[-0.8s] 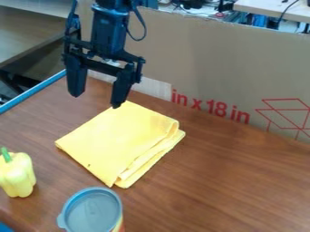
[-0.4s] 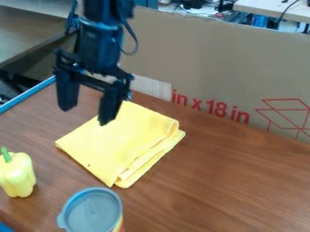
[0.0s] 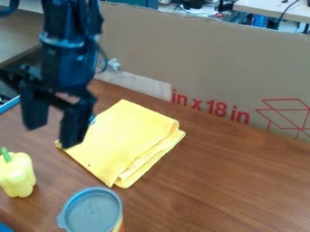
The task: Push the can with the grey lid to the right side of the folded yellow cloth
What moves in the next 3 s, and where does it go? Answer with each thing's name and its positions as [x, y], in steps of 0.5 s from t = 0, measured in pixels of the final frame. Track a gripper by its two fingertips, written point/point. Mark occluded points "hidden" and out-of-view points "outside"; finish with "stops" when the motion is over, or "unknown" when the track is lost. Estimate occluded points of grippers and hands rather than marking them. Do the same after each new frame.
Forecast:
can with grey lid: [93, 225] [93, 225] [93, 225] [105, 220] [146, 199] [192, 158] [200, 152]
black robot gripper: [35, 128]/[68, 147] [6, 177]/[21, 213] [0, 217]/[31, 230] [23, 228]/[57, 230] [97, 211]/[120, 230] [150, 185]/[178, 198] [144, 178]/[171, 194]

